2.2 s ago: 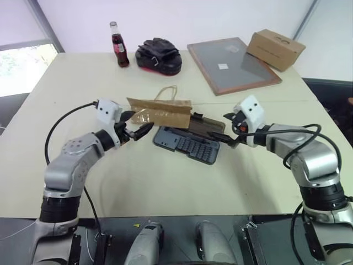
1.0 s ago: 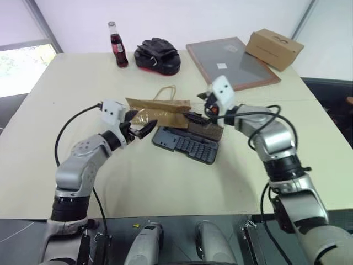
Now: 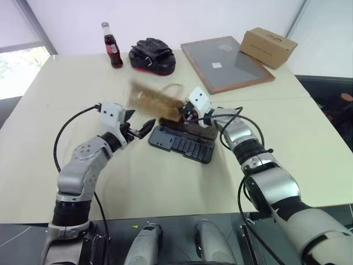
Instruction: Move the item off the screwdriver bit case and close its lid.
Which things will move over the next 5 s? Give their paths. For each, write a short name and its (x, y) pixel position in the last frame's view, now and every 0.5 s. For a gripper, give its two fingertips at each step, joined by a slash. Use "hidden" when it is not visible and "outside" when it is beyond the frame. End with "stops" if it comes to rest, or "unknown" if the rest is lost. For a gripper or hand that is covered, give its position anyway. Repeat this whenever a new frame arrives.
brown paper bag: (157, 102) (173, 88) (235, 70) (287, 93) (293, 109) stops
screwdriver bit case with hinged lid: (184, 136) (185, 136) (188, 136) (188, 136) (188, 136) (188, 136) (188, 136) (188, 136) (189, 138) (189, 142) (188, 144)
left gripper: (135, 110)/(156, 119) (139, 111)/(159, 120) (145, 112)/(164, 122) (147, 111)/(166, 121) (146, 111)/(165, 121) (147, 111)/(166, 121) (147, 111)/(166, 121) (146, 112)/(165, 122) (144, 112)/(164, 123) stops
right gripper: (180, 107)/(178, 110) (190, 95)/(188, 98) (245, 78)/(243, 80) (289, 100)/(287, 102) (298, 116)/(283, 118) (324, 93)/(289, 101) (264, 104)/(235, 113) (231, 120)/(214, 126) (218, 128)/(211, 131) (215, 127)/(211, 130) (213, 130)/(208, 133)

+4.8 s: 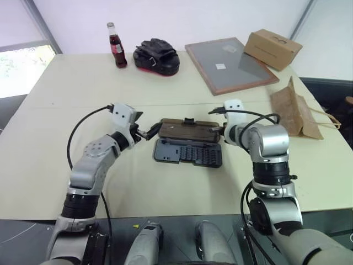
left gripper: (143, 112)/(163, 122) (143, 112)/(163, 122) (144, 112)/(164, 122) (145, 112)/(165, 122) (146, 112)/(165, 121) (145, 112)/(164, 121) (146, 112)/(165, 123) (154, 120)/(168, 138) (162, 141)/(169, 156) (165, 152)/(167, 156) (166, 155)/(168, 157)
right gripper: (213, 128)/(210, 130) (211, 132)/(206, 136) (214, 130)/(200, 136) (213, 131)/(208, 134) (216, 129)/(211, 132) (223, 127)/(215, 132) (215, 123)/(196, 130) (212, 94)/(195, 106) (210, 95)/(192, 109) (211, 100)/(197, 114) (207, 100)/(196, 117)

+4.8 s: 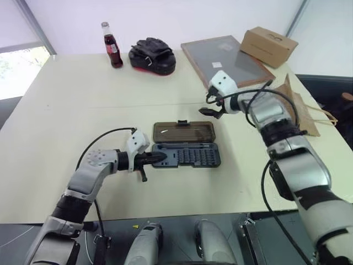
screwdriver bit case with hinged lid: (185, 145) (185, 145) (185, 145) (182, 144) (180, 143) (178, 141) (174, 137) (171, 137) (167, 141) (164, 144) (164, 146)
left gripper: (166, 155)/(167, 157) (167, 155)/(168, 157) (167, 155)/(168, 157) (166, 155)/(168, 157) (166, 155)/(167, 157) (165, 153)/(167, 155) (161, 139)/(162, 141) (145, 110)/(146, 112) (136, 119)/(137, 120) (142, 123)/(142, 125) (146, 125)/(146, 128)
right gripper: (211, 94)/(199, 110) (202, 110)/(191, 127) (203, 112)/(194, 126) (199, 117)/(196, 126) (195, 121)/(196, 126) (194, 122)/(194, 127) (194, 124)/(195, 130) (192, 127)/(194, 133) (191, 133)/(190, 139) (189, 137)/(187, 142) (188, 137)/(187, 145)

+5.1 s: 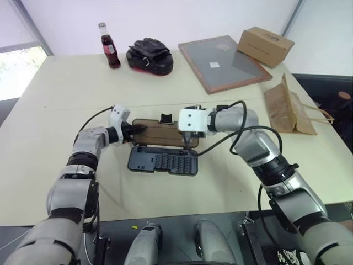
screwdriver bit case with hinged lid: (164, 147) (167, 147) (169, 153) (170, 160) (170, 160) (170, 160) (170, 160) (168, 158) (168, 157) (169, 155) (169, 154)
left gripper: (147, 126)/(147, 128) (142, 126)/(142, 128) (140, 130)/(140, 132) (138, 134)/(138, 136) (154, 130)/(154, 132) (168, 133)/(168, 135) (177, 137)/(176, 138) (176, 141)/(175, 143) (174, 140)/(173, 142) (173, 139)/(172, 141) (163, 132)/(162, 134)
right gripper: (188, 137)/(187, 146) (201, 98)/(196, 126) (197, 109)/(188, 133) (193, 120)/(181, 140) (180, 138)/(172, 153) (171, 154)/(165, 164) (162, 174)/(159, 179) (160, 176)/(158, 179) (165, 167)/(163, 169) (169, 161)/(167, 164) (190, 156)/(189, 159)

